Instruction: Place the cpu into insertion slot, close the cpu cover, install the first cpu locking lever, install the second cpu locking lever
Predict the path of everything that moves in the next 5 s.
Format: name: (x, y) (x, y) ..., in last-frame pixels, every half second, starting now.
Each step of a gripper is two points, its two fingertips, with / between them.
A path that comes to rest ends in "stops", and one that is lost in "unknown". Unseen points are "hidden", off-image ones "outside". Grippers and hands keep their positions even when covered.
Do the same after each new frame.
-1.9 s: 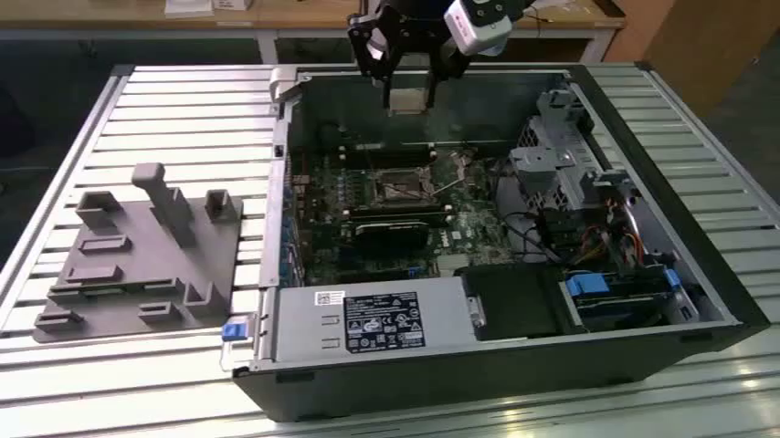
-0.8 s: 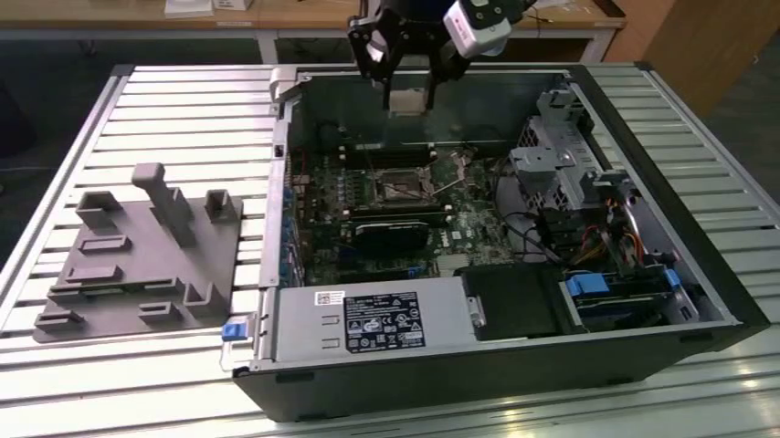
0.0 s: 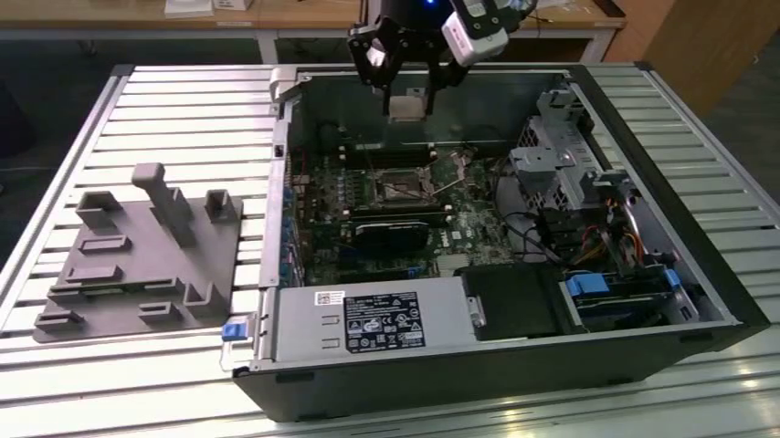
silver square CPU: (407, 108) (406, 114) (406, 120) (405, 125) (405, 130) (405, 135) (405, 140) (405, 144) (406, 147) (407, 149) (409, 153)
gripper: (424, 119)/(390, 119) (424, 125)/(390, 125) (423, 130)/(390, 131) (422, 136)/(389, 136) (422, 141)/(389, 141) (421, 145)/(389, 146) (420, 149)/(388, 149) (420, 152)/(389, 153) (421, 154)/(390, 155) (423, 157)/(392, 157) (424, 160)/(393, 161)

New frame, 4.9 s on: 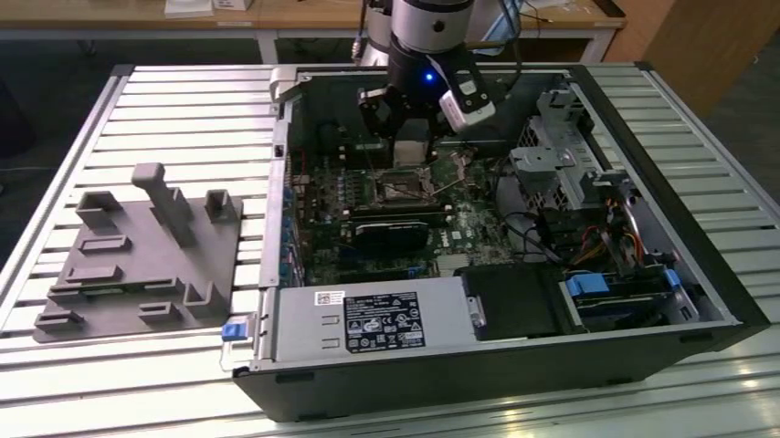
silver square CPU: (409, 152) (408, 157) (408, 161) (408, 164) stops
gripper: (424, 159)/(394, 160) (423, 163)/(393, 164) (422, 168)/(393, 168) (422, 170)/(392, 171) (422, 172)/(393, 171) (423, 173)/(394, 171) (424, 174)/(395, 170) stops

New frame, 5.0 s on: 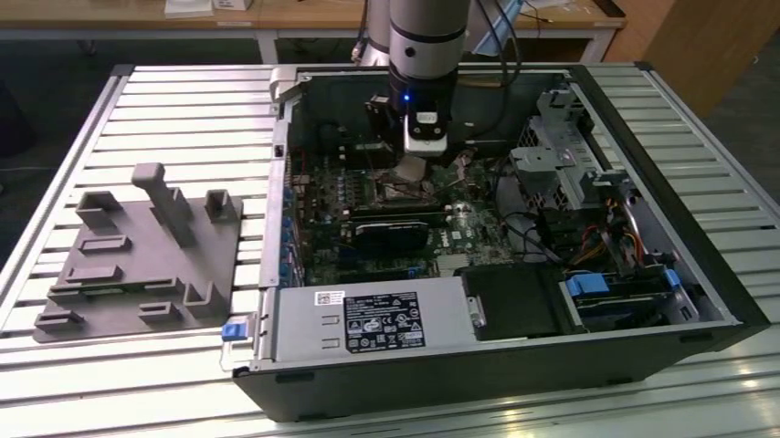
gripper: (426, 180)/(400, 169) (426, 182)/(401, 168) (426, 183)/(403, 169) (426, 185)/(404, 169) (426, 186)/(406, 169) (426, 188)/(408, 169) (425, 190)/(409, 170) (424, 191)/(411, 171) stops

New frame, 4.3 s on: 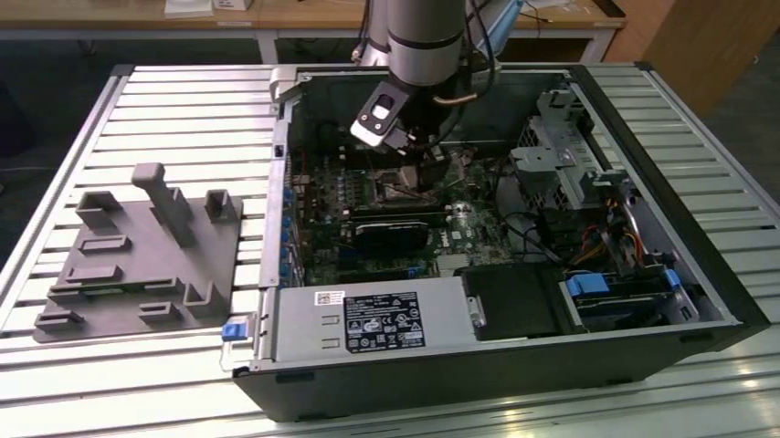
gripper: (423, 194)/(413, 172) (422, 195)/(415, 173) (421, 197)/(416, 174) (420, 196)/(416, 174) (418, 194)/(414, 172) (414, 193)/(410, 171) (412, 194)/(407, 173) (411, 195)/(406, 173) stops

